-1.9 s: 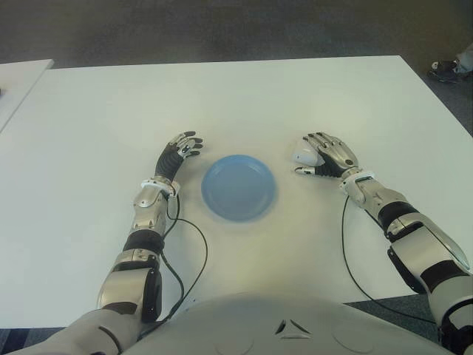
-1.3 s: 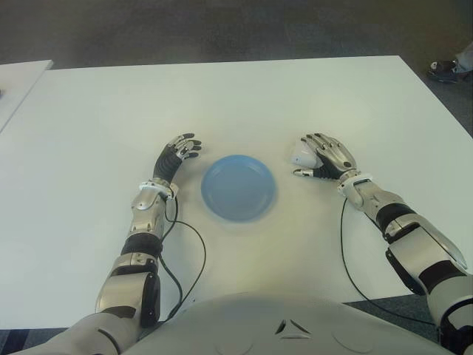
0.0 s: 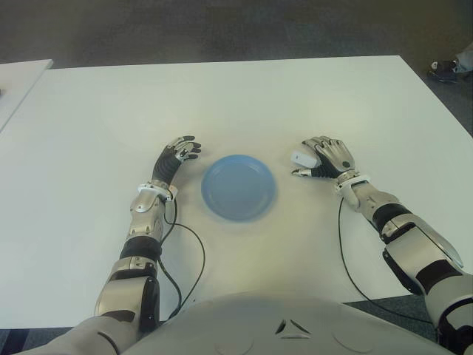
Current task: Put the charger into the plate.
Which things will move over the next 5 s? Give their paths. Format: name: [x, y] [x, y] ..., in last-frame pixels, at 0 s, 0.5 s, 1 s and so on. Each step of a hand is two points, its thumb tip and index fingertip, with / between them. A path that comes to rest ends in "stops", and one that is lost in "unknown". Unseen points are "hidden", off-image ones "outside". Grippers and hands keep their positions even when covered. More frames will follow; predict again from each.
white charger: [305, 159] [304, 160] [303, 159] [303, 160] [303, 160] [299, 154] [293, 140] [285, 133] [273, 140] [258, 150] [249, 158]
left robot hand: [192, 146]/[201, 145] [192, 146]/[201, 145] [193, 145]/[201, 145] [194, 144]/[202, 144] [194, 144]/[202, 144] [195, 144]/[202, 143] [196, 144]/[203, 142] [197, 142]/[204, 141] [198, 141]/[205, 141] stops
right robot hand: [291, 173]/[302, 143] [292, 175]/[304, 145] [292, 176]/[305, 147] [291, 177]/[304, 147] [291, 177]/[303, 147] [286, 171]/[300, 141] [278, 158]/[293, 126] [270, 153]/[284, 119] [259, 161]/[270, 125] [247, 172]/[255, 136] [238, 180]/[245, 143]

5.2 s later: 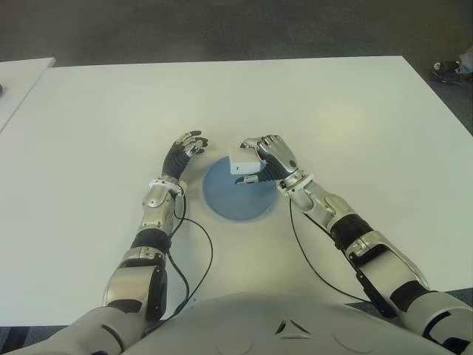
white charger: [245, 160] [240, 169] [234, 183] [229, 187] [227, 189] stops
left robot hand: [202, 141]/[208, 140] [202, 141]/[208, 139] [203, 141]/[208, 139] [203, 142]/[208, 139] [203, 142]/[208, 139] [203, 142]/[208, 139] [203, 142]/[208, 139] [202, 141]/[207, 140] [201, 141]/[206, 140] [201, 141]/[205, 139] [202, 141]/[200, 131]
right robot hand: [235, 183]/[241, 146] [234, 189]/[233, 152] [233, 185]/[226, 143] [234, 185]/[228, 147] [242, 181]/[238, 144] [274, 167]/[282, 130] [300, 157]/[317, 125] [307, 155]/[325, 130] [304, 154]/[321, 129] [299, 156]/[315, 130] [295, 154]/[311, 131]

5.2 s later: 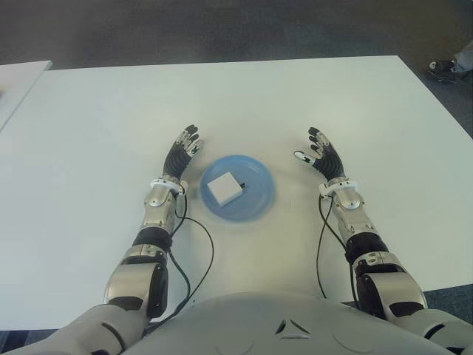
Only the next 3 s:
right robot hand: [294, 153]/[309, 131] [291, 149]/[307, 129] [287, 149]/[305, 129] [283, 146]/[302, 128] [280, 145]/[298, 128] [277, 147]/[294, 130] [276, 152]/[291, 132]

